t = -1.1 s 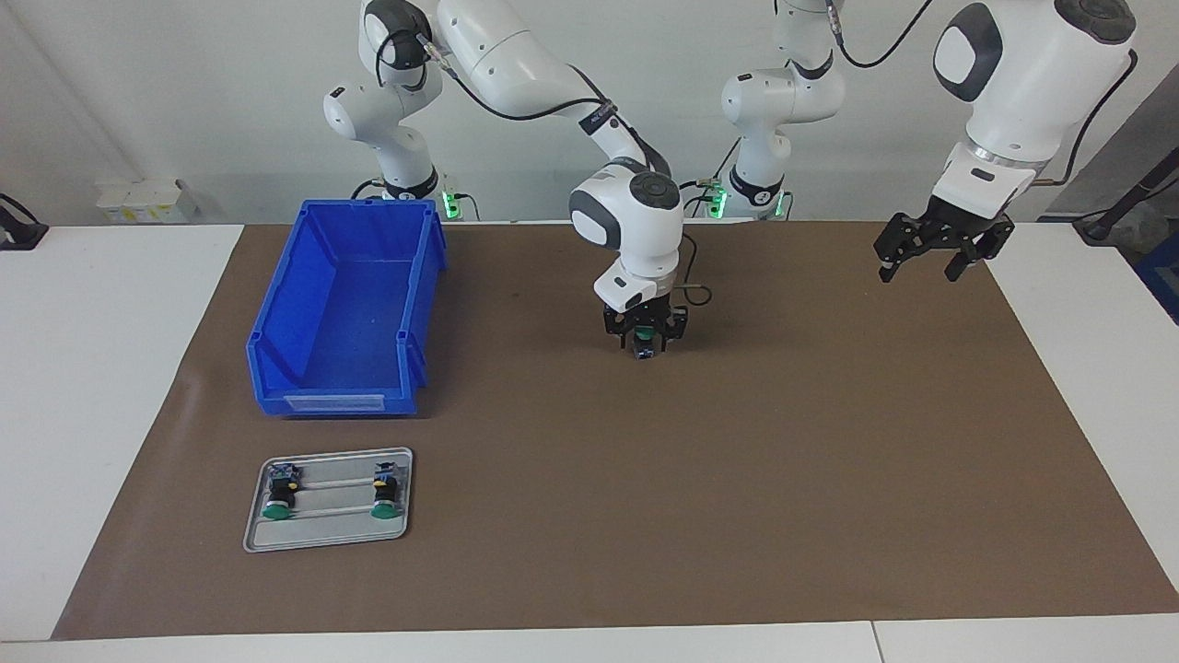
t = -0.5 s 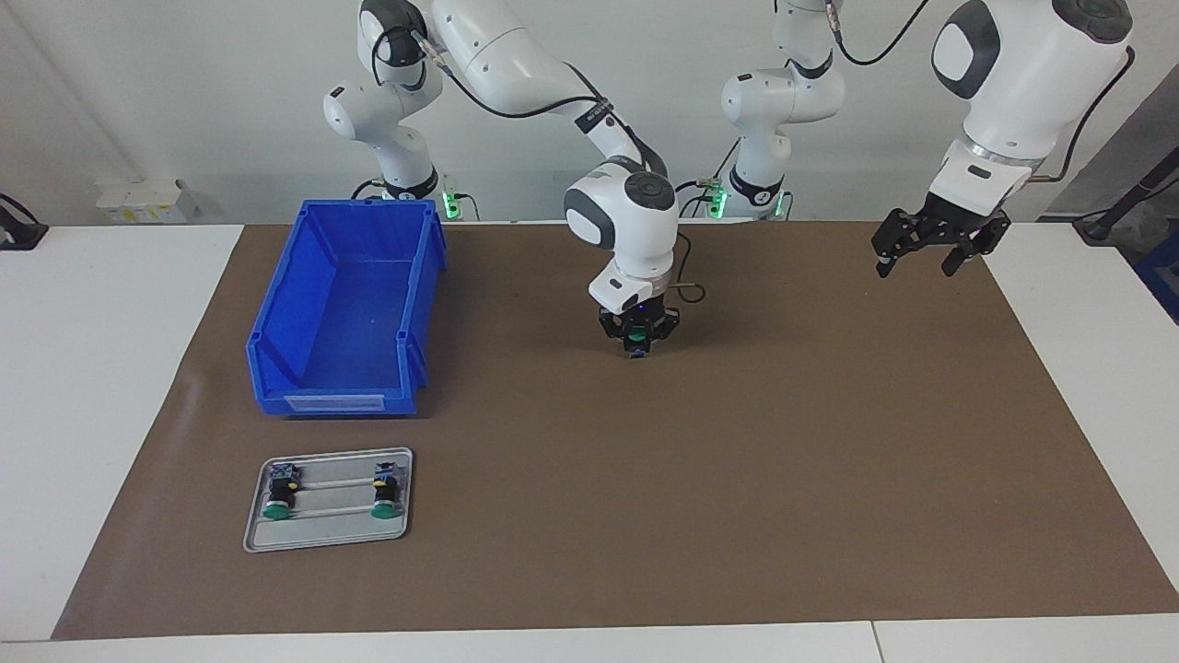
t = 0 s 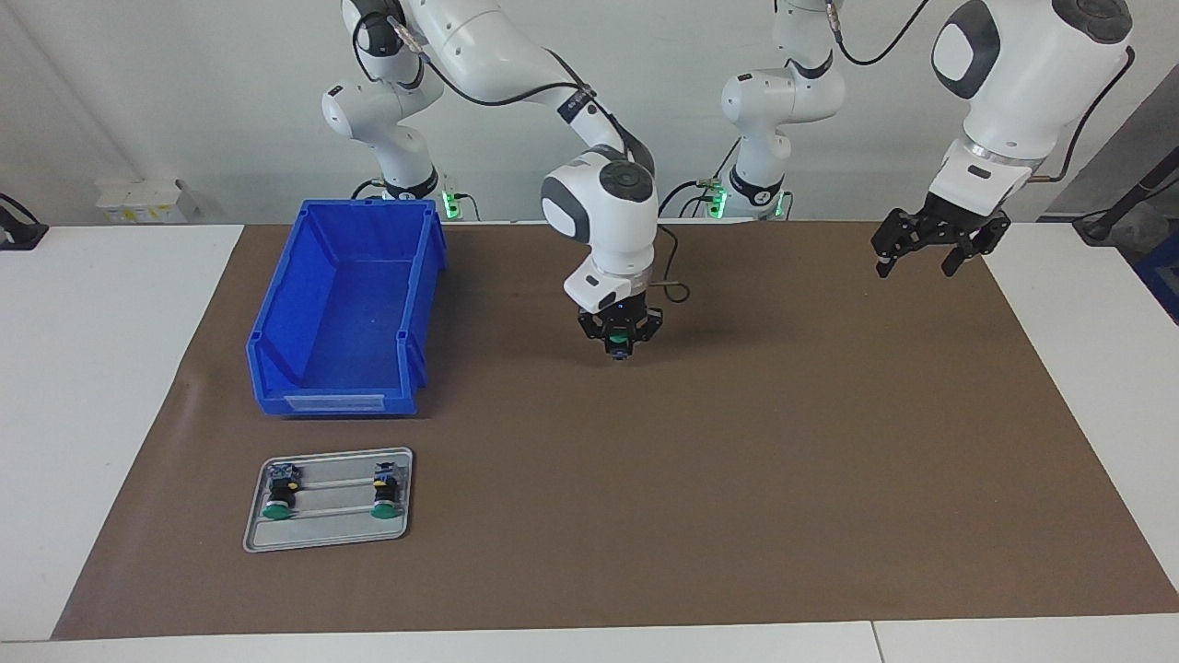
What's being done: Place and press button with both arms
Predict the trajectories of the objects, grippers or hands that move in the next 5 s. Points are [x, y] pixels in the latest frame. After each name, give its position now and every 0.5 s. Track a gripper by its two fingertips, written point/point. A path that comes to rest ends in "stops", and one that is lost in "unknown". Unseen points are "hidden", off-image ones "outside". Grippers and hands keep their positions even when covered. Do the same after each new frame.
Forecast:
green-capped push button: [619, 346] [415, 364] [373, 345] [341, 325] [355, 334] [359, 338] stops
robot's right gripper: [560, 350]/[582, 351] [406, 371]/[430, 371] [323, 345]/[345, 343] [340, 332]/[361, 331] [351, 340]/[369, 340] [344, 340]/[380, 339] [318, 332]/[370, 329] [271, 298]/[332, 299] [232, 243]/[299, 248] [238, 246]/[305, 251] [243, 247]/[309, 250]

